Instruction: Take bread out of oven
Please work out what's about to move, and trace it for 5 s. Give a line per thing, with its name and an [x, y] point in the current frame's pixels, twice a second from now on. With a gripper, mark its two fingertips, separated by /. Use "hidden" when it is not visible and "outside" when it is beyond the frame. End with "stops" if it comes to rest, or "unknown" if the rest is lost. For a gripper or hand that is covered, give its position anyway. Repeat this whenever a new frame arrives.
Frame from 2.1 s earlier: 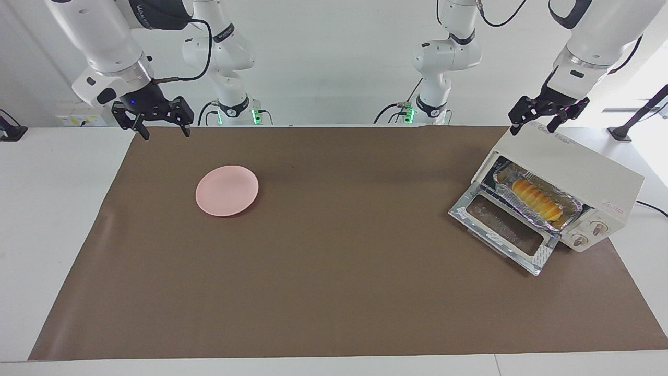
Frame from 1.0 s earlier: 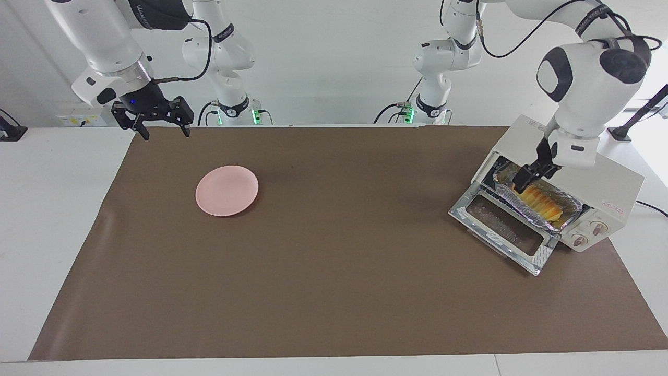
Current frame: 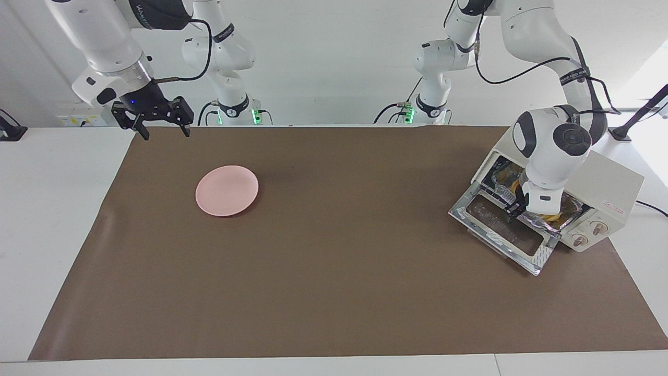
foil tray: [536, 198] [518, 208] [466, 222] [407, 227] [381, 227] [378, 227] stops
golden bread loaf: [536, 200] [519, 212] [466, 229] [406, 233] [381, 232] [378, 232] stops
robot's left gripper: [511, 221]/[526, 211] [513, 218]/[514, 218] [426, 234]/[426, 234] [361, 232]/[361, 232] [363, 241]/[382, 239] [490, 194]/[523, 183] [509, 137]/[542, 129] [511, 135]/[544, 129] [506, 136]/[539, 131] stops
robot's right gripper: [149, 137]/[187, 134] [149, 137]/[187, 134] [149, 137]/[187, 134] [149, 137]/[187, 134] [150, 136]/[188, 133] [152, 135]/[189, 132] [200, 146]/[236, 142] [286, 192]/[318, 190] [320, 223]/[350, 223] [336, 232]/[364, 231] [346, 236]/[357, 236]

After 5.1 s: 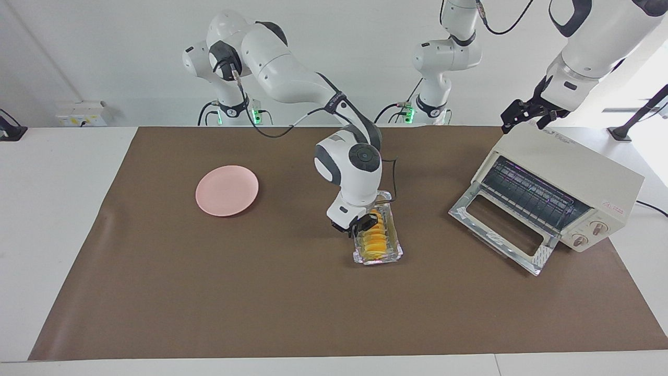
foil tray: [375, 228] [346, 236] [275, 254] [224, 275] [224, 275] [224, 275] [224, 275] [221, 270] stops
golden bread loaf: [374, 233] [345, 240] [275, 259] [226, 279] [228, 278] [228, 278] [228, 278] [226, 270] [229, 216] [234, 185] [235, 185]
robot's right gripper: [348, 236]/[356, 236] [323, 238]/[324, 238] [242, 261]/[242, 261] [202, 283]/[203, 283] [196, 274]/[214, 270] [203, 276]/[233, 267] [215, 283]/[235, 278] [220, 268]/[227, 267] [228, 203]/[231, 202] [233, 179]/[236, 178] [235, 184]/[238, 184]

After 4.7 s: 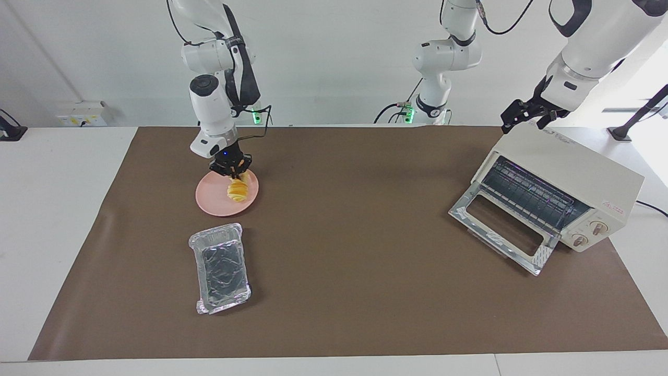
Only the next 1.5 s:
robot's right gripper: [235, 181]/[238, 180] [233, 185]/[239, 184] [204, 171]/[235, 166] [165, 143]/[202, 137]

